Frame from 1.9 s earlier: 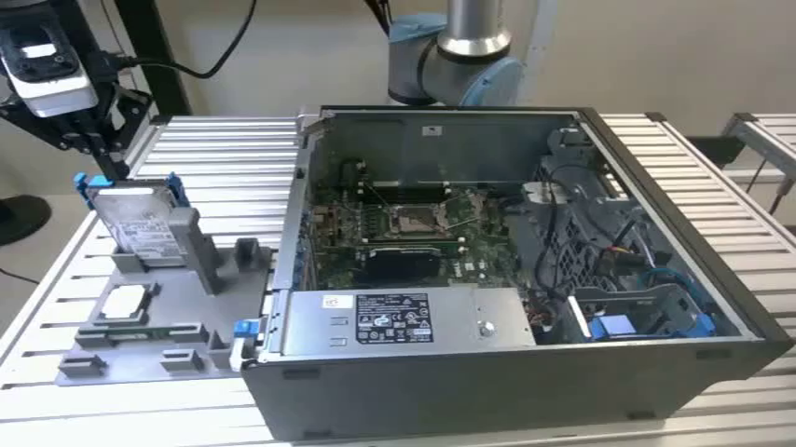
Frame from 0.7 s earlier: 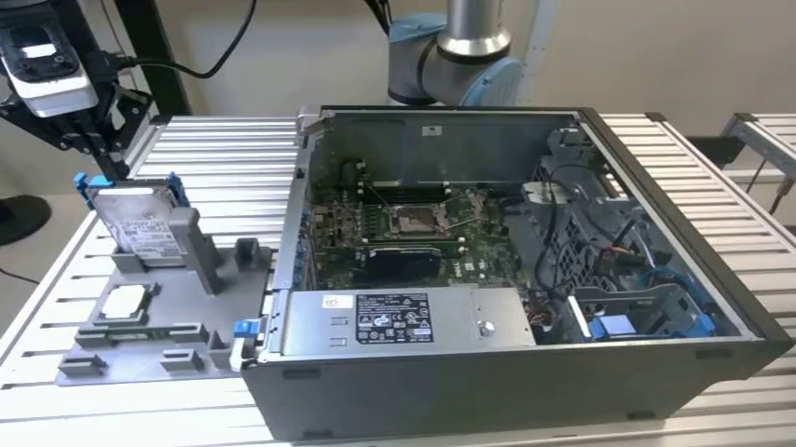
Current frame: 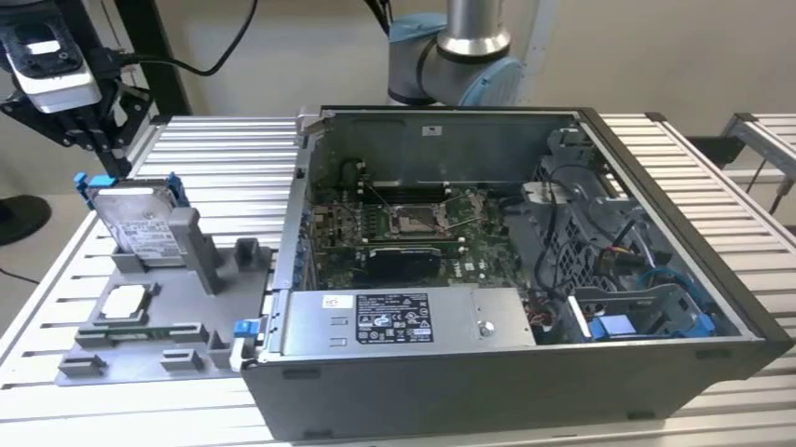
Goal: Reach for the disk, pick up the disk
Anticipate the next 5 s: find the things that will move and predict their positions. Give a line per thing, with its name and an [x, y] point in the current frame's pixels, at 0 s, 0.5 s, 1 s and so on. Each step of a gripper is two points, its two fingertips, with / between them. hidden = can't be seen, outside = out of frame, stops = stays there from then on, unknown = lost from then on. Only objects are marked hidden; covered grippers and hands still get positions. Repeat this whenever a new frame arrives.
gripper: [127, 173]/[127, 173] [130, 166]/[130, 166] [134, 156]/[134, 156] [120, 156]/[120, 156] [107, 156]/[107, 156] [100, 159]/[100, 159] [94, 163]/[94, 163] stops

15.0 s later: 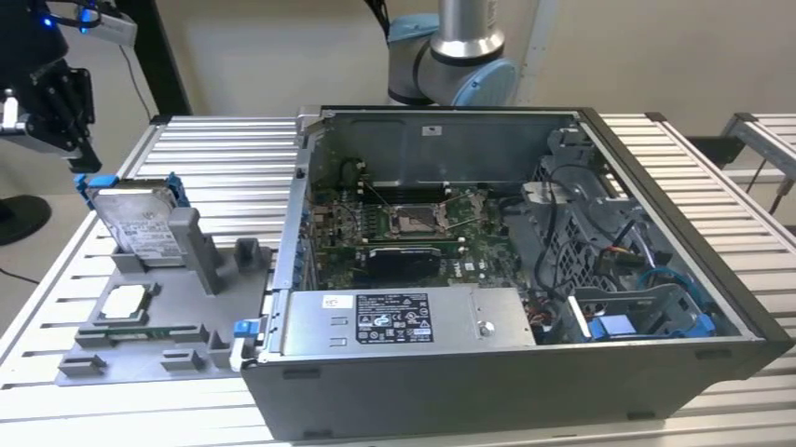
gripper: [92, 172]/[92, 172] [100, 139]/[71, 189] [100, 139]/[71, 189] [100, 139]/[71, 189] [101, 141]/[73, 190] [106, 146]/[78, 195] [110, 151]/[84, 200] [114, 155]/[89, 204] [119, 158]/[95, 206] [123, 162]/[100, 210] [126, 167]/[104, 215]

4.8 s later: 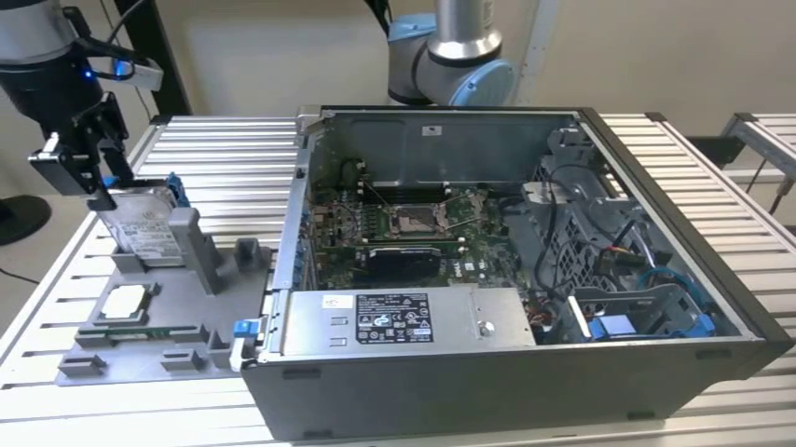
gripper: [125, 165]/[102, 213] [128, 171]/[106, 218] [131, 176]/[110, 223] [133, 181]/[113, 228] [135, 186]/[115, 233] [137, 191]/[118, 238] [138, 191]/[118, 239] [138, 191]/[118, 239] [138, 191]/[118, 239] [133, 221]/[133, 221] [133, 221]/[133, 221]

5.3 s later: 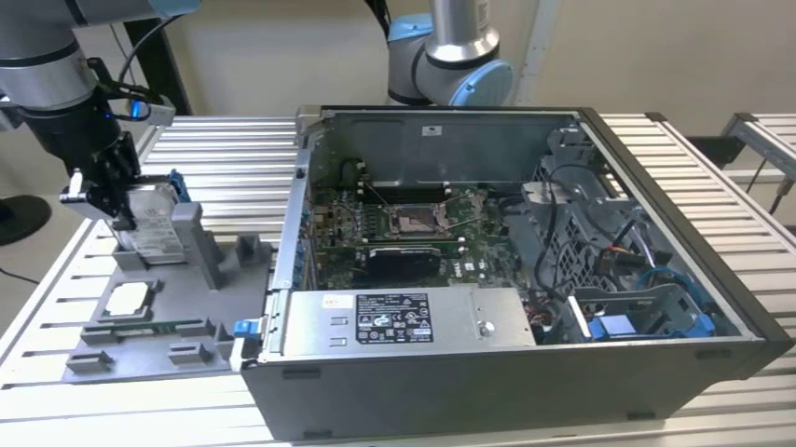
hard disk in blue caddy: [148, 219] [148, 219] [146, 214] [141, 203] [136, 192] [131, 180] [126, 169] [119, 156] [112, 143] [106, 130] [102, 122]
gripper: [133, 221]/[133, 221] [133, 221]/[133, 221] [133, 221]/[133, 221] [127, 211]/[127, 211] [119, 197]/[119, 197] [111, 183]/[111, 183] [102, 168]/[102, 168] [94, 153]/[94, 153] [87, 141]/[87, 141] [79, 129]/[79, 129] [72, 116]/[72, 116]

